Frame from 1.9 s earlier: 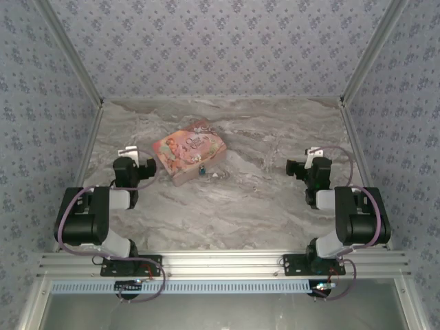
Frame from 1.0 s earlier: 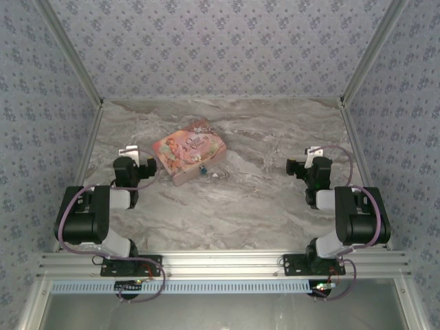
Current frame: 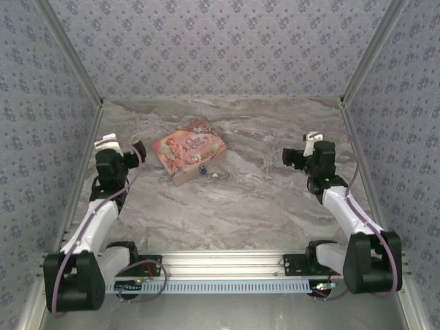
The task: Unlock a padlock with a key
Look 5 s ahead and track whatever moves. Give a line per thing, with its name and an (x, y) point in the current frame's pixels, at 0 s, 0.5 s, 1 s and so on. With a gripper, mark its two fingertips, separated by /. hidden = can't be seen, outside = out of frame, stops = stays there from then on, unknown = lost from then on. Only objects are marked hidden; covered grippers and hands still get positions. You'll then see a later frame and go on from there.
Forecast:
small silver key: (255, 189) hidden hidden hidden hidden hidden hidden (237, 163) (234, 165) (236, 167) (239, 169)
robot's left gripper: (112, 148)/(136, 140) (150, 167)/(168, 162) (154, 171)/(171, 166) (154, 171)/(172, 166) (155, 171)/(172, 167) (172, 167)/(188, 170) (216, 163)/(226, 177) (233, 161)/(240, 176) (238, 162)/(239, 164) (238, 168)/(238, 168) (238, 168)/(238, 168)
robot's right gripper: (288, 149)/(310, 149) (256, 186)/(273, 181) (250, 188)/(259, 185) (253, 190)/(257, 188) (254, 188)/(255, 188) (247, 167)/(247, 167) (241, 160)/(242, 160) (238, 163)/(238, 163) (237, 165)/(238, 165) (250, 162)/(256, 163) (245, 170)/(249, 172)

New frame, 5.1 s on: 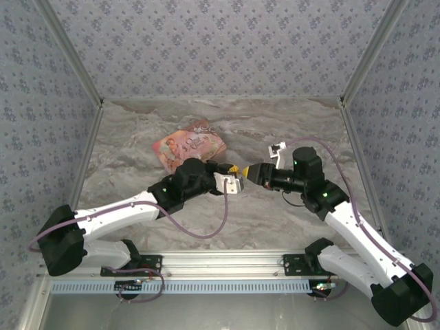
small silver key: (240, 170) (239, 170) hidden (238, 171) (245, 166) (239, 158) (229, 157) (226, 153) (225, 151) (224, 153) (224, 155)
robot's left gripper: (238, 167)/(238, 167) (239, 168)/(239, 168) (239, 168)/(239, 168) (238, 165)/(239, 171) (218, 154)/(229, 174) (202, 140)/(214, 142) (219, 139)/(223, 135) (224, 141)/(226, 138) (225, 140)/(225, 140) (223, 140)/(223, 140) (225, 145)/(225, 145)
robot's right gripper: (243, 172)/(248, 174) (241, 170)/(244, 172) (240, 170)/(242, 171) (241, 170)/(241, 170) (249, 166)/(250, 166) (245, 156)/(245, 156) (232, 158)/(232, 157) (229, 151)/(229, 151) (229, 149)/(229, 149) (245, 151)/(247, 149) (228, 158)/(230, 154)

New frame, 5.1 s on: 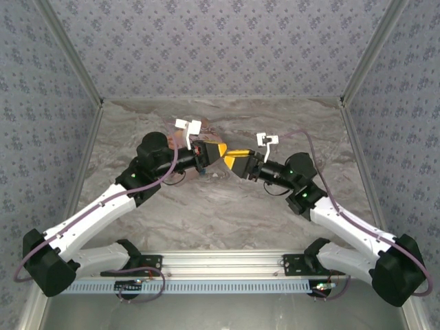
pink illustrated tin box: (190, 152) (190, 152) (190, 152) (190, 152) (190, 152) (190, 152) (197, 158) (204, 164) (211, 171) (212, 169) (213, 164)
small blue padlock: (202, 171) (202, 171) (202, 171) (202, 171) (202, 171) (203, 171) (210, 176) (212, 185) (213, 193) (213, 191) (213, 186)
robot's left gripper: (225, 145)/(225, 145) (226, 145)/(226, 145) (221, 143)/(226, 146) (201, 135)/(219, 135) (211, 140)/(229, 142) (217, 146)/(235, 149) (226, 151)/(243, 156) (238, 169)/(254, 176) (202, 161)/(222, 163) (181, 157)/(200, 155) (184, 152)/(203, 151)
robot's right gripper: (226, 158)/(228, 154) (224, 156)/(225, 154) (224, 157)/(224, 157) (249, 167)/(249, 167) (270, 179)/(270, 179) (273, 180)/(273, 180) (282, 178)/(283, 178) (291, 177)/(291, 177) (286, 177)/(286, 177) (282, 178)/(282, 179) (277, 183)/(277, 183)

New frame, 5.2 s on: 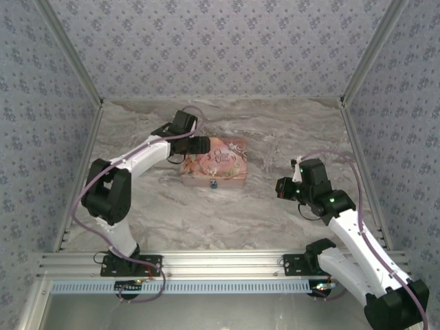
pink illustrated tin box: (214, 162) (219, 156) (219, 156) (219, 159) (217, 166) (215, 173) (217, 170) (218, 167) (219, 167) stops
robot's left gripper: (189, 145)/(207, 144) (200, 132)/(218, 133) (225, 146)/(242, 151) (224, 152)/(240, 157) (221, 167)/(237, 173) (203, 174)/(221, 182) (194, 185)/(212, 192) (192, 186)/(207, 190) (195, 185)/(209, 190) (195, 179)/(208, 183) (200, 179)/(212, 184)
robot's right gripper: (277, 184)/(277, 184) (279, 188)/(280, 188) (283, 193)/(283, 193) (283, 194)/(284, 194) (284, 197)/(284, 197) (275, 194)/(276, 194) (259, 192)/(260, 192) (249, 187)/(250, 187) (241, 179)/(241, 179) (238, 177)/(239, 177) (237, 177)/(238, 177)

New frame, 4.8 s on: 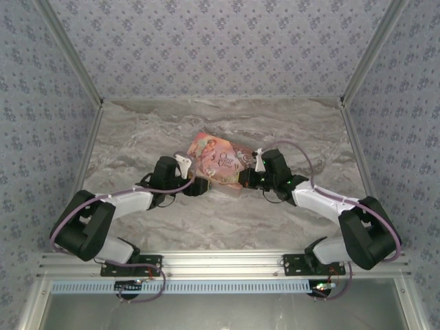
robot's left gripper: (196, 177)/(209, 181) (206, 182)/(216, 187) (210, 186)/(219, 190) (210, 185)/(218, 186) (209, 184)/(216, 185) (210, 185)/(216, 185) (212, 185)/(215, 185) (212, 185)/(215, 185) (214, 183)/(217, 183) stops
robot's right gripper: (238, 177)/(238, 177) (236, 178)/(237, 178) (235, 178)/(236, 178) (235, 178)/(236, 179) (235, 178)/(236, 178) (235, 178)/(236, 178) (235, 178)/(235, 178) (239, 179)/(240, 179) (239, 197)/(239, 196) (231, 196)/(232, 196) (226, 196)/(227, 195)

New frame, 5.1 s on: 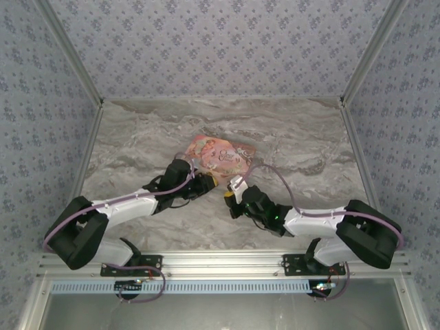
small silver key: (224, 192) (223, 191) (221, 190) (220, 188) (222, 190) (222, 189) (221, 188) (221, 186) (221, 184) stops
robot's right gripper: (225, 194)/(226, 194) (223, 192)/(223, 192) (221, 189)/(221, 189) (221, 189)/(221, 189) (225, 193)/(225, 192) (224, 191)/(224, 191) (222, 190)/(222, 189) (222, 188)/(222, 187) (221, 185)/(222, 185) stops

